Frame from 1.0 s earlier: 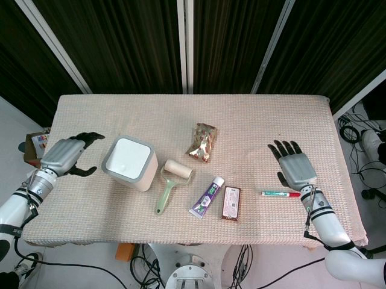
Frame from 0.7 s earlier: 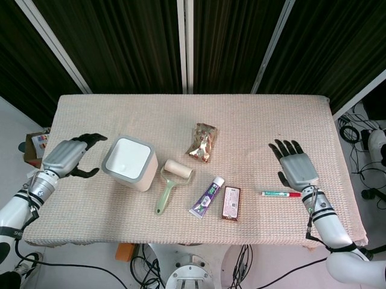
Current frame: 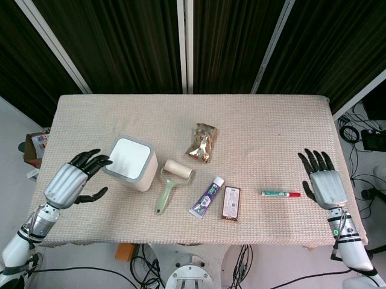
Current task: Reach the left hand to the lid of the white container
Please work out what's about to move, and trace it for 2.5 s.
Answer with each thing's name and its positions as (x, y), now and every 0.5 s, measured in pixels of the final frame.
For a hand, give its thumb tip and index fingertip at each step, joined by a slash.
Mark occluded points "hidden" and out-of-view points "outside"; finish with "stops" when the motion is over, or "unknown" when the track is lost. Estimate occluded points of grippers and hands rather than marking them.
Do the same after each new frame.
left hand: (107, 188)/(112, 162) (116, 195)/(122, 169) (120, 193)/(126, 168) (120, 192)/(126, 166) (89, 182)/(81, 145) (68, 214)/(54, 175)
right hand: (304, 181)/(299, 154) (307, 191)/(303, 164) (308, 193)/(304, 165) (310, 192)/(308, 164) (314, 192)/(312, 164) (324, 206)/(326, 178)

